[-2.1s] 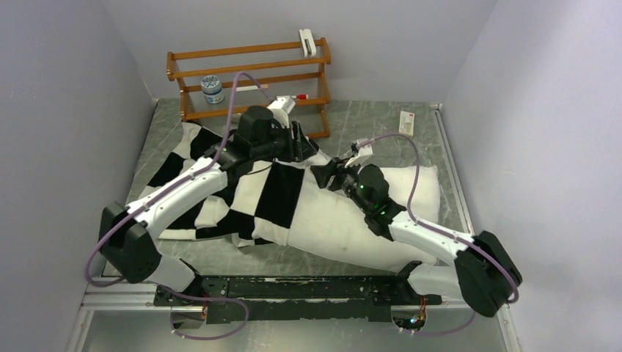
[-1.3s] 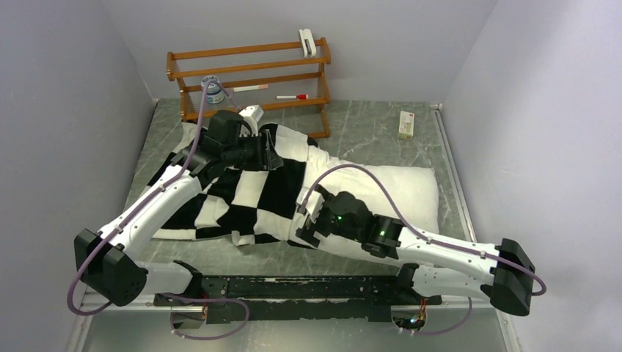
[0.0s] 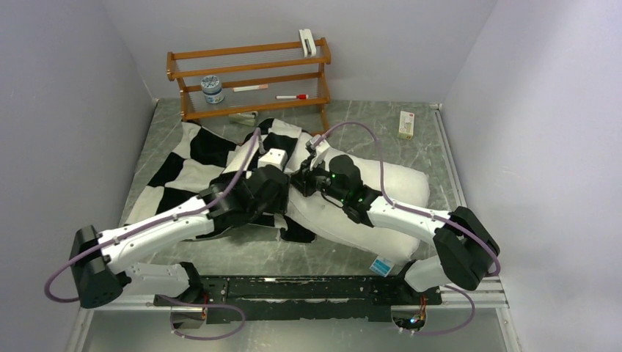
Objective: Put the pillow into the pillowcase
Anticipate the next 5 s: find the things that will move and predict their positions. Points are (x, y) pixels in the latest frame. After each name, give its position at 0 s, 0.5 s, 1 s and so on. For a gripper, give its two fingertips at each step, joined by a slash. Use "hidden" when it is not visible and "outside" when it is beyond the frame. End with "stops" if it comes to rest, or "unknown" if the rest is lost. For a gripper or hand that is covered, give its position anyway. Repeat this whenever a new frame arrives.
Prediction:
white pillow: (340, 194) (340, 193) (340, 191) (340, 191) (340, 190) (339, 191) (335, 199) (335, 199) (330, 204) stops
robot's left gripper: (273, 196)/(288, 199) (313, 199)/(313, 199) (303, 197)/(315, 201) (275, 175)/(288, 178) (303, 181)/(303, 181) (306, 190)/(308, 191) (285, 163)/(303, 168) (281, 131)/(300, 135) (273, 146)/(292, 150) (302, 148)/(302, 148) (306, 156)/(308, 156)
robot's right gripper: (288, 176)/(288, 175) (291, 172)/(292, 172) (300, 164)/(300, 164) (300, 164)/(301, 164) (299, 156)/(299, 156) (295, 161)/(295, 161) (303, 134)/(320, 128) (319, 150)/(333, 148) (303, 172)/(303, 172) (298, 170)/(298, 169) (295, 163)/(297, 163)

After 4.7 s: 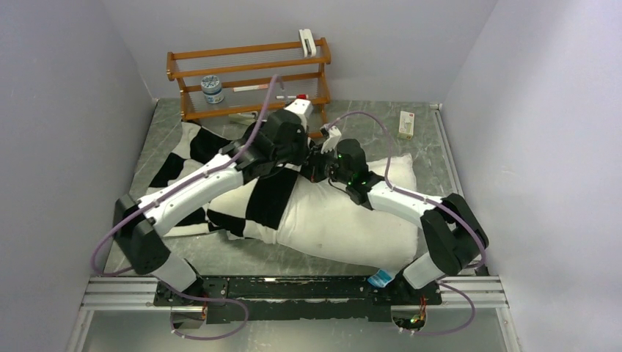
white pillow: (328, 204) (327, 203) (327, 202) (326, 196) (322, 182) (316, 176) (311, 177) (310, 190) (316, 209) stops
robot's left gripper: (312, 154)/(312, 154) (298, 151)/(309, 152) (253, 152)/(266, 152) (241, 158)/(261, 158) (256, 196)/(275, 197) (269, 213)/(289, 212) (312, 226)/(312, 226) (323, 240)/(326, 242) (299, 200)/(315, 206) (268, 149)/(286, 150) (273, 151)/(275, 152)
robot's right gripper: (295, 168)/(295, 168) (303, 158)/(311, 157) (282, 199)/(297, 176) (287, 208)/(290, 201) (290, 150)/(291, 150) (284, 147)/(284, 147) (285, 145)/(286, 145) (286, 159)/(286, 158) (298, 160)/(310, 150) (303, 157)/(317, 153) (292, 168)/(292, 168)

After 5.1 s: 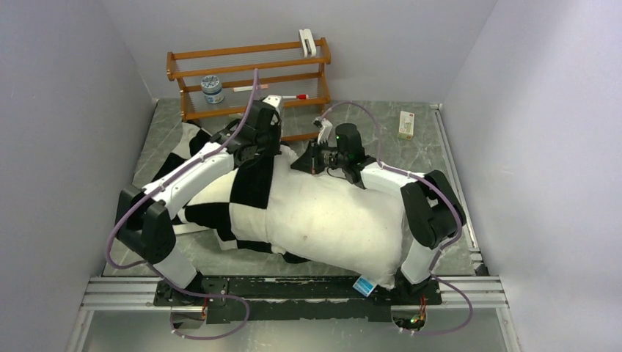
white pillow: (315, 212) (320, 208) (326, 204) (328, 202) (328, 202) (328, 201) (328, 200) (328, 201) (326, 201) (320, 203) (315, 209)
black and white checkered pillowcase: (218, 189) (225, 180) (231, 172) (233, 169) (230, 169) (228, 167) (227, 165) (228, 167) (230, 171) (229, 173) (224, 175)
robot's left gripper: (281, 147)/(281, 147) (306, 147)/(306, 147) (320, 138)/(320, 138) (310, 126)/(321, 127) (270, 161)/(284, 164) (278, 177)/(278, 177) (304, 193)/(304, 193) (299, 171)/(314, 175) (305, 133)/(321, 138) (271, 138)/(287, 140) (270, 137)/(288, 141)
robot's right gripper: (292, 166)/(292, 166) (292, 158)/(292, 158) (315, 141)/(315, 141) (322, 135)/(333, 134) (290, 167)/(302, 161) (295, 180)/(300, 177) (298, 176)/(302, 174) (316, 160)/(332, 157) (336, 143)/(351, 144) (296, 167)/(299, 166) (293, 167)/(294, 166)

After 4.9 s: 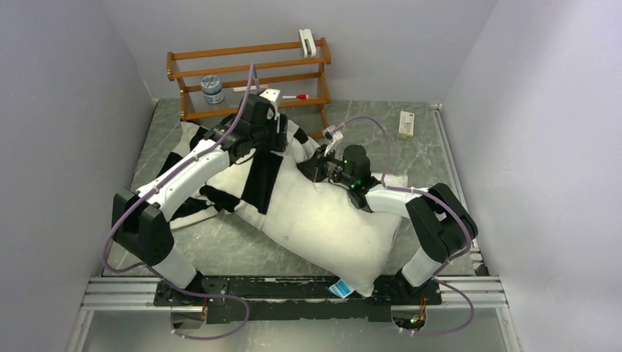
white pillow: (315, 209) (315, 209) (315, 210) (315, 210) (315, 207) (316, 202) (317, 196) (317, 192) stops
robot's left gripper: (268, 139)/(286, 143) (288, 137)/(288, 137) (302, 144)/(302, 144) (306, 149)/(308, 150) (276, 124)/(290, 126) (250, 147)/(264, 147) (235, 168)/(250, 167) (254, 202)/(270, 204) (268, 202)/(268, 202) (292, 215)/(292, 215) (273, 213)/(289, 217)
robot's right gripper: (294, 167)/(295, 166) (292, 167)/(292, 166) (289, 165)/(290, 165) (291, 161)/(292, 161) (299, 159)/(312, 156) (269, 206)/(285, 185) (283, 197)/(284, 196) (284, 180)/(284, 180) (283, 181)/(283, 181) (282, 174)/(282, 174) (298, 172)/(298, 172)

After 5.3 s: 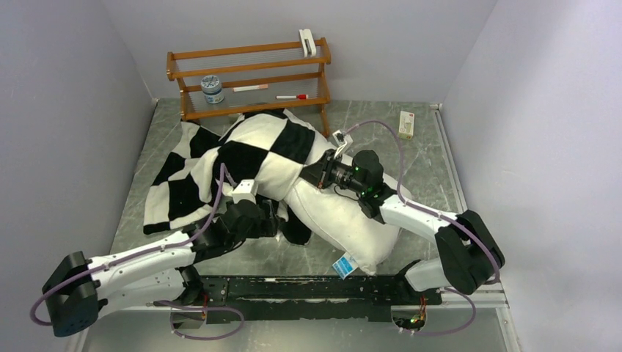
white pillow: (312, 189) (310, 187) (302, 191) (298, 204) (303, 202) (301, 190) (300, 178) (298, 174) stops
black and white checkered pillowcase: (226, 170) (226, 170) (221, 179) (223, 200) (236, 208) (236, 197) (235, 186) (237, 182) (241, 184) (245, 186) (244, 190)
robot's left gripper: (255, 221)/(278, 221) (291, 211)/(291, 211) (305, 223)/(305, 223) (311, 213)/(311, 213) (287, 152)/(287, 152) (288, 115)/(311, 117) (285, 173)/(307, 181) (281, 186)/(296, 193) (343, 173)/(343, 173) (342, 149)/(344, 150) (304, 157)/(321, 162)
robot's right gripper: (297, 170)/(297, 170) (294, 166)/(294, 166) (290, 160)/(290, 160) (267, 164)/(270, 164) (300, 122)/(318, 124) (352, 126)/(373, 131) (368, 159)/(384, 169) (362, 170)/(375, 179) (358, 175)/(365, 180) (350, 177)/(354, 180) (349, 163)/(364, 170)

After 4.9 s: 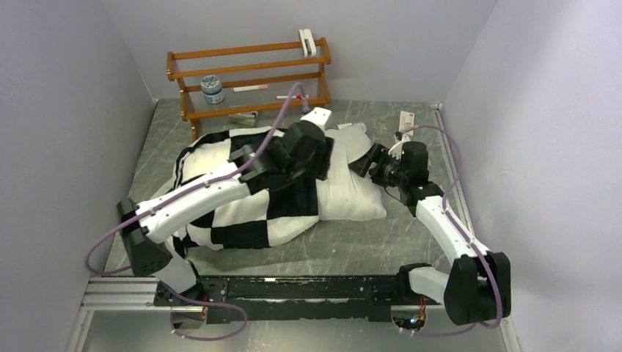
robot's left gripper: (313, 159)/(329, 164) (292, 150)/(311, 156) (316, 132)/(316, 132) (307, 105)/(307, 105) (306, 105)/(306, 105) (302, 103)/(302, 103) (287, 99)/(287, 99) stops
robot's right gripper: (349, 165)/(363, 172) (336, 175)/(354, 176) (314, 204)/(327, 197) (296, 206)/(302, 193) (300, 198)/(301, 196) (301, 194)/(316, 180) (288, 191)/(300, 180) (293, 216)/(292, 203) (299, 183)/(307, 177) (295, 187)/(304, 185) (290, 193)/(291, 191)

